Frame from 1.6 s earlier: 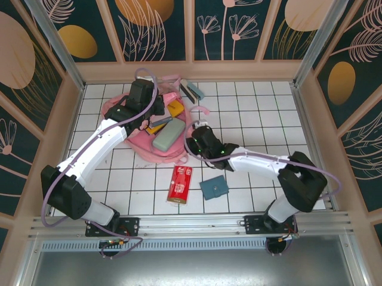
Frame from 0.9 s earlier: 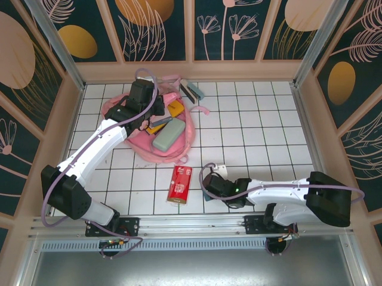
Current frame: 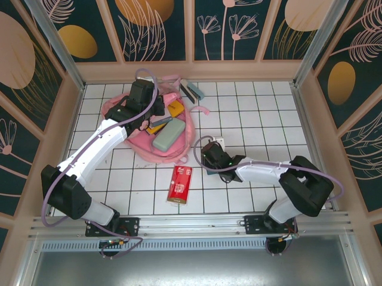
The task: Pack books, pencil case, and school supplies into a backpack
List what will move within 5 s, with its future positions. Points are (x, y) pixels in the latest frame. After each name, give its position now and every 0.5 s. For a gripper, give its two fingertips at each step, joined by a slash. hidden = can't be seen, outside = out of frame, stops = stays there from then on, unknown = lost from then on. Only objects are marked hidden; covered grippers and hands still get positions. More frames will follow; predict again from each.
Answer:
blue wallet: (215, 162) (215, 162) (216, 161) (214, 155) (209, 150) (205, 149) (204, 148) (203, 148) (200, 143) (196, 138) (166, 132)
robot's right gripper: (205, 154)/(215, 153) (205, 162)/(221, 162) (203, 166)/(223, 166) (200, 152)/(219, 152) (200, 146)/(219, 146) (194, 138)/(213, 138) (194, 146)/(214, 145) (193, 150)/(212, 149) (199, 149)/(211, 149) (191, 142)/(201, 140) (160, 139)/(169, 135)

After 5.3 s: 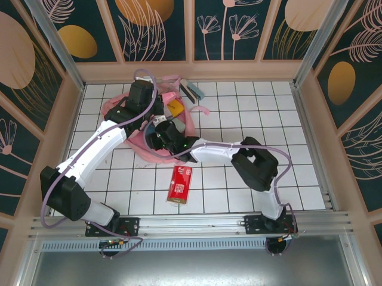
blue wallet: (153, 133) (143, 134) hidden hidden hidden hidden hidden hidden hidden hidden hidden
blue and cream stapler: (191, 91) (191, 91) (191, 91) (191, 91) (191, 91) (191, 91) (191, 91) (191, 91) (191, 90) (194, 98) (200, 112)
robot's left gripper: (144, 99)/(146, 99) (143, 98)/(144, 97) (141, 98)/(143, 98) (141, 96)/(143, 95) (141, 94)/(143, 93) (148, 108)/(157, 107) (149, 129)/(162, 130) (153, 135)/(165, 138) (158, 139)/(159, 139) (155, 133)/(155, 133) (149, 118)/(150, 118)
robot's right gripper: (146, 133)/(155, 129) (136, 131)/(145, 126) (134, 135)/(150, 126) (161, 132)/(176, 127) (194, 112)/(206, 111) (199, 99)/(204, 99) (196, 95)/(202, 94) (192, 92)/(198, 91) (191, 91)/(196, 90) (192, 91)/(193, 91) (207, 113)/(208, 113)

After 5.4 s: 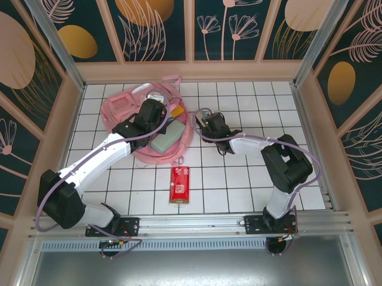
blue and cream stapler: (205, 123) (204, 124) (205, 125) (206, 122) (189, 123) (163, 132) (146, 136) (142, 137) stops
flat red box: (180, 185) (180, 185) (180, 185) (180, 186) (180, 189) (181, 192) (181, 192) (181, 192) (181, 192) (189, 185) (204, 172)
robot's left gripper: (146, 115)/(147, 115) (146, 114)/(147, 114) (146, 114)/(147, 114) (144, 113)/(145, 113) (142, 102)/(143, 102) (145, 99)/(145, 99) stops
robot's right gripper: (205, 128)/(213, 127) (203, 122)/(209, 121) (206, 126)/(208, 126) (209, 128)/(211, 127) (191, 133)/(193, 132) (160, 144)/(161, 142) (139, 135)/(140, 134) (138, 139)/(146, 132) (168, 155)/(178, 149) (185, 178)/(194, 173) (202, 158)/(212, 156)

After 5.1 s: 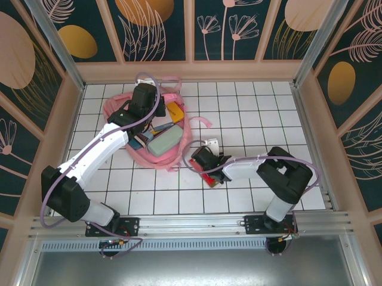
flat red box: (207, 170) (208, 170) (208, 169) (205, 170) (195, 170) (194, 170) (196, 168) (206, 162) (217, 156) (218, 155) (220, 155)
robot's right gripper: (206, 155)/(215, 153) (205, 157)/(220, 154) (209, 172)/(226, 169) (205, 167)/(214, 167) (195, 172)/(201, 170) (190, 173)/(195, 172) (183, 172)/(188, 171) (205, 159)/(210, 158) (204, 159)/(222, 159) (206, 160)/(220, 161) (210, 159)/(219, 160)

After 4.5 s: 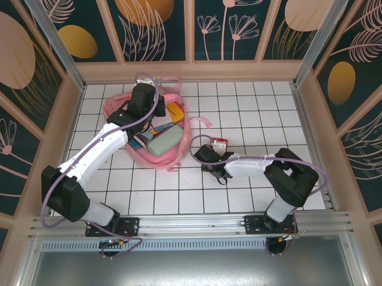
robot's right gripper: (206, 160)/(220, 161) (210, 159)/(219, 160) (210, 159)/(217, 160) (211, 159)/(212, 159) (210, 156)/(210, 156) (207, 158)/(226, 160) (212, 160)/(227, 163) (214, 160)/(220, 161) (218, 160)/(218, 160) (220, 149)/(220, 149) (208, 134)/(209, 134)

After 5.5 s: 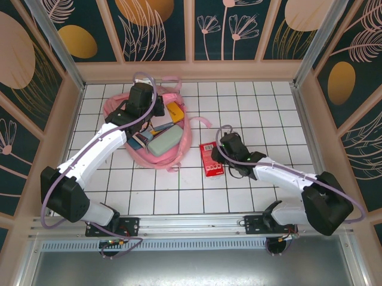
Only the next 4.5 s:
flat red box: (211, 159) (211, 159) (207, 158) (191, 145) (172, 130) (159, 117) (156, 113) (157, 115) hidden hidden
robot's left gripper: (146, 100)/(147, 100) (146, 100)/(147, 100) (146, 100)/(147, 100) (146, 100)/(147, 100) (145, 100)/(146, 100) (146, 100)/(146, 100) (145, 100)/(146, 100) (147, 101)/(148, 101) (130, 105)/(145, 100) (107, 148)/(115, 142)
robot's right gripper: (213, 148)/(221, 149) (215, 158)/(222, 159) (212, 157)/(212, 157) (212, 147)/(212, 147) (182, 129)/(182, 129) (161, 111)/(161, 111) (155, 107)/(165, 110) (173, 117)/(187, 119) (184, 126)/(198, 127) (173, 137)/(187, 133)

